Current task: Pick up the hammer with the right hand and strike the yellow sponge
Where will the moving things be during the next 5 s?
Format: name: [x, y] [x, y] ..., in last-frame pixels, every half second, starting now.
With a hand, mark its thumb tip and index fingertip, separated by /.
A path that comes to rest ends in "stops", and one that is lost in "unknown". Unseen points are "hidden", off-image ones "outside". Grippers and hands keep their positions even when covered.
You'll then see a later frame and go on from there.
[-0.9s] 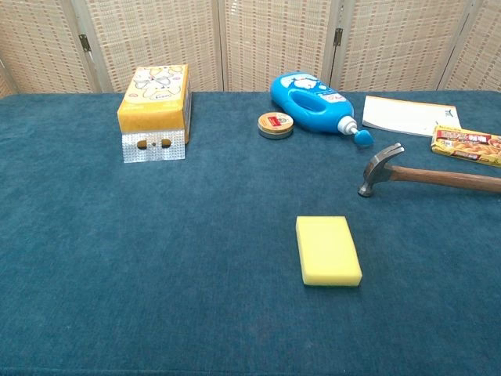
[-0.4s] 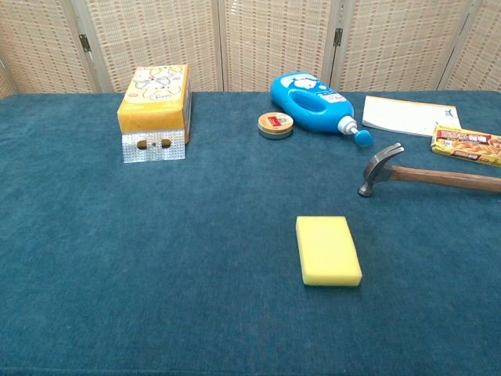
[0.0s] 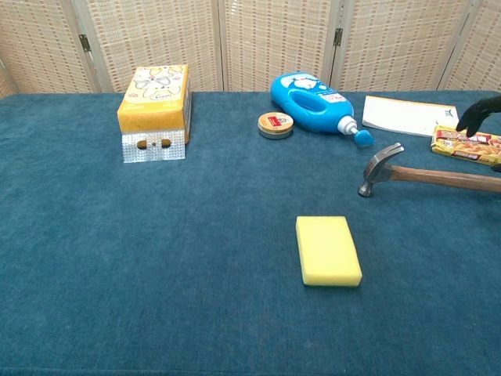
claw hammer with wooden handle: [427, 175] [427, 175] [427, 175] [429, 175] [427, 171] [421, 159] [404, 165] [383, 188] [379, 185] [384, 194] [391, 184]
right robot hand: [492, 168]/[458, 129] [442, 177]/[416, 151] [434, 188]/[405, 170] [429, 194]/[401, 182] [431, 191]/[405, 180] [438, 181]/[407, 170] [429, 188]/[391, 179] [411, 213]/[368, 205] [410, 210]/[364, 202] [414, 220]/[370, 213] [419, 210]/[378, 203]

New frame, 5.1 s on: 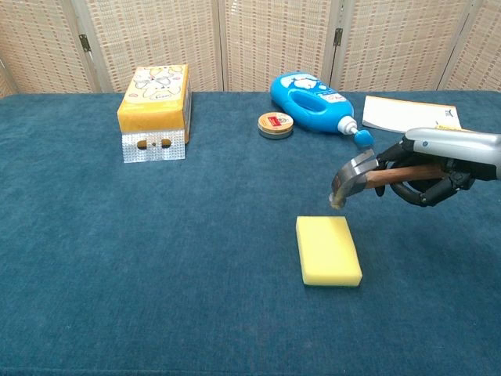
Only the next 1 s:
claw hammer with wooden handle: [393, 175] [382, 161] [391, 193]
right robot hand: [420, 202]/[380, 194] [395, 183]/[373, 180] [415, 155]/[385, 107]

